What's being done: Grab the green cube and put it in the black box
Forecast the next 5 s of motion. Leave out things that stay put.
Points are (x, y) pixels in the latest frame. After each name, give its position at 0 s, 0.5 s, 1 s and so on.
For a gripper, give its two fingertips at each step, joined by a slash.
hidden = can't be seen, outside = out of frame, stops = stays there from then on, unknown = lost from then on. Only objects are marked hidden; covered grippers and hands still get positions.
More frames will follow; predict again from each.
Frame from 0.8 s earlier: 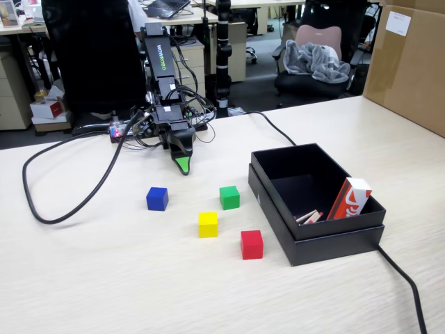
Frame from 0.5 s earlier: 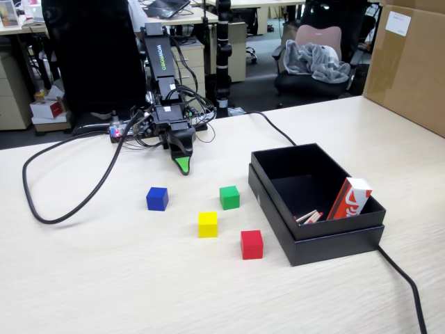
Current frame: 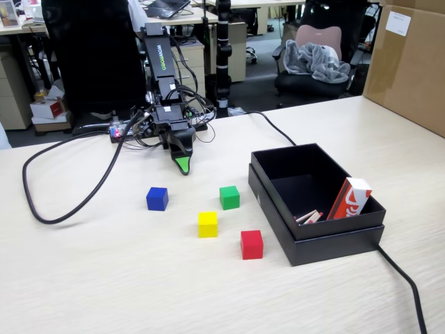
green cube: (229, 198) (229, 198) (229, 198) (229, 198) (228, 194) (243, 150) (268, 169) (288, 184) stops
black robot gripper: (186, 174)/(188, 155) (192, 167)/(195, 150) (201, 163)/(207, 149) (222, 181)/(232, 187) (222, 196)/(225, 205) (232, 159)/(240, 163) (259, 178)/(268, 182) (273, 189)/(282, 191) (233, 168)/(243, 163) (198, 154)/(207, 142) (184, 166)/(189, 153)

